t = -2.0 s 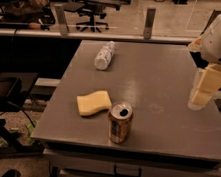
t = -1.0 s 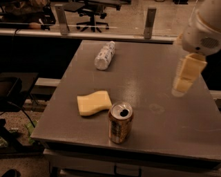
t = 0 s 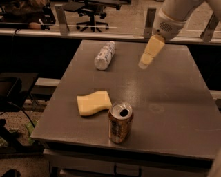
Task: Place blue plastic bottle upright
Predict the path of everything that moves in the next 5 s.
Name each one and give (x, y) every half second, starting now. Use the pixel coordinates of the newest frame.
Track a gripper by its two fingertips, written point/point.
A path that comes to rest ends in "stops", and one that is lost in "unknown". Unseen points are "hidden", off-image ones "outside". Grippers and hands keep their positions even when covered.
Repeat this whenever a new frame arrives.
robot gripper: (142, 66)/(155, 39) (129, 63)/(155, 41) (116, 62)/(150, 41) (111, 61)/(149, 42) (109, 58)/(148, 41) (106, 53)/(146, 40) (101, 47)/(141, 38) (98, 47)/(139, 39) (97, 48)/(136, 42) (95, 48)/(134, 44) (92, 49)/(132, 46)

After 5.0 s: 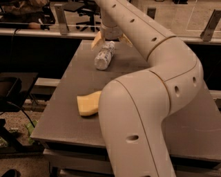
clear plastic bottle: (105, 55) (105, 55) (105, 55) (105, 55) (107, 56) (110, 53) (112, 49) (114, 45) (115, 40) (113, 35) (114, 32)
robot gripper: (92, 49)/(132, 46) (92, 51)/(131, 48) (90, 52)/(129, 49) (91, 53)/(127, 51) (99, 54)/(118, 54) (102, 53)/(118, 51) (103, 50)/(119, 47) (105, 46)/(121, 41) (106, 41)/(119, 36) (105, 38)/(117, 31) (107, 36)/(117, 28)

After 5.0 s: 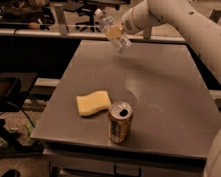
clear plastic bottle: (114, 32) (116, 33) (117, 33) (116, 32) (119, 31) (124, 32) (126, 33) (126, 37) (125, 41) (124, 45) (124, 46)
robot gripper: (107, 36)/(117, 28) (109, 38)/(119, 28) (111, 39)/(120, 27) (110, 37)/(120, 27) (113, 37)/(123, 28) (116, 37)/(129, 30) (118, 38)/(132, 31) (119, 42)/(133, 36) (118, 46)/(133, 40) (117, 50)/(132, 43) (117, 50)/(132, 44)

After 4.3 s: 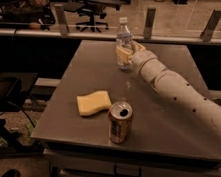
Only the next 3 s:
robot gripper: (117, 50)/(132, 43) (117, 50)/(132, 44) (117, 50)/(132, 44) (114, 51)/(136, 44) (106, 55)/(148, 43) (108, 45)/(150, 31) (116, 18)/(162, 3)

